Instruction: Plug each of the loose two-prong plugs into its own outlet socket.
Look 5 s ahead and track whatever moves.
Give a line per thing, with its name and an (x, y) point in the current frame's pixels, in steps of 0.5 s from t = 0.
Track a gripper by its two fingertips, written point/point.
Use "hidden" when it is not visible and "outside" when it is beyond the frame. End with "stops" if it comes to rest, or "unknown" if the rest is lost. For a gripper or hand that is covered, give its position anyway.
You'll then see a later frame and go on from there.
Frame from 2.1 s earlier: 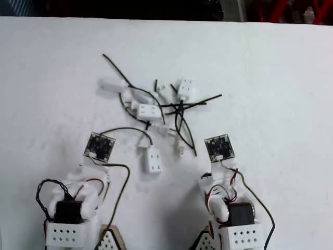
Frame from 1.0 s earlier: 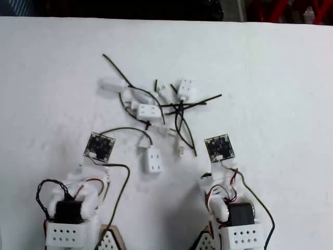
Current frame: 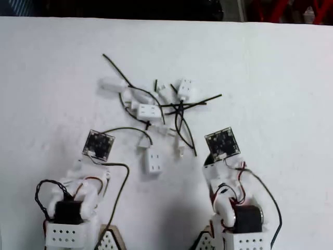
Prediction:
white two-prong plug with black cord: (180, 143) (180, 143) hidden (180, 143) (180, 143) (180, 143) (182, 145) (184, 147) (186, 151) (188, 149) (188, 131)
left gripper: (103, 170)/(98, 169) (103, 168)/(94, 166) (110, 162)/(93, 163) stops
right gripper: (211, 154)/(216, 153) (188, 134)/(198, 128) (163, 133)/(178, 123) (171, 140)/(186, 132) (173, 143)/(188, 136) (175, 147)/(189, 141) (176, 148)/(186, 144) (178, 151)/(187, 147) (181, 154)/(189, 150) (184, 154)/(192, 150) (188, 142)/(196, 136)

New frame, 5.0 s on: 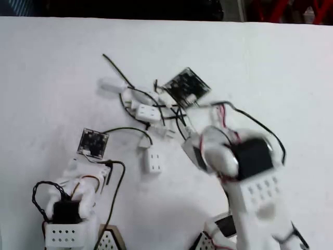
white two-prong plug with black cord: (188, 131) (161, 128) (147, 153) (162, 148) (184, 133) (202, 121) (213, 115) (224, 108) (229, 105) stops
white outlet socket with black cord: (152, 159) (152, 159) (152, 159) (152, 159) (152, 159) (152, 159) hidden hidden hidden (131, 154) hidden
left gripper: (110, 162)/(93, 163) (108, 122)/(88, 124) (122, 110)/(100, 108) (133, 117)/(110, 112) (142, 128)/(119, 120) (149, 138)/(126, 128) (154, 147)/(133, 138) (158, 157)/(139, 148) (153, 160)/(138, 151) (132, 151)/(120, 143) (140, 156)/(125, 146)
right gripper: (188, 142)/(196, 136) (163, 140)/(171, 133) (145, 159)/(152, 151) (156, 150)/(164, 144) (174, 131)/(183, 129) (189, 117)/(199, 118) (200, 110)/(210, 112) (211, 102)/(221, 106) (216, 99)/(226, 103) stops

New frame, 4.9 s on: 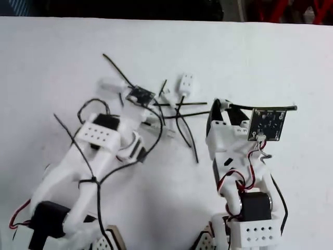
white two-prong plug with black cord: (229, 105) (229, 105) (228, 106) (203, 113) (144, 146) (121, 152) (123, 148) (125, 148) (124, 149) hidden hidden
left gripper: (140, 156)/(125, 146) (140, 154)/(127, 145) (139, 153)/(129, 143) (112, 154)/(101, 145) (83, 158)/(67, 159) (79, 159)/(61, 161) stops
right gripper: (216, 99)/(226, 103) (216, 100)/(226, 104) (215, 101)/(225, 104) (191, 110)/(201, 112) (133, 150)/(142, 145) (112, 155)/(120, 149) (114, 150)/(122, 145) (116, 152)/(124, 146) (116, 153)/(124, 148) (116, 159)/(124, 153) (116, 163)/(124, 155)

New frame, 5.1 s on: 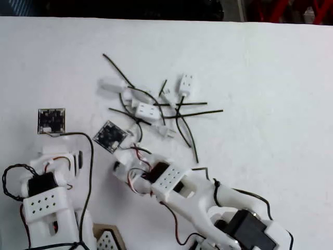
white two-prong plug with black cord: hidden hidden (134, 136) (189, 89) (219, 72) hidden hidden hidden (206, 74) stops
white outlet socket with black cord: (123, 157) (123, 157) hidden (193, 102) (221, 81) hidden hidden hidden (213, 81) stops
right gripper: (116, 163)/(124, 156) (115, 164)/(123, 155) (127, 143)/(136, 137) (182, 90)/(194, 91) (212, 69)/(226, 73) (211, 76)/(224, 77) (199, 81)/(214, 80) (187, 87)/(203, 84) (179, 91)/(196, 87) (177, 92)/(193, 89) (177, 90)/(191, 88)

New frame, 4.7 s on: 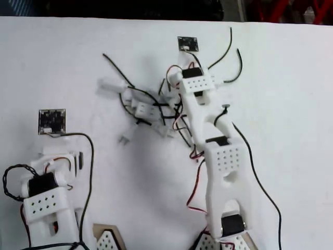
white outlet socket with black cord: hidden hidden hidden hidden hidden hidden (172, 119) (157, 159) (158, 163) stops
right gripper: (177, 92)/(192, 89) (177, 89)/(190, 87) (176, 91)/(189, 88) (171, 95)/(184, 91) (171, 94)/(184, 90) (170, 101)/(183, 97) (165, 119)/(178, 114) (149, 160)/(161, 152) (150, 132)/(164, 123) (147, 126)/(161, 118) (144, 120)/(158, 112)

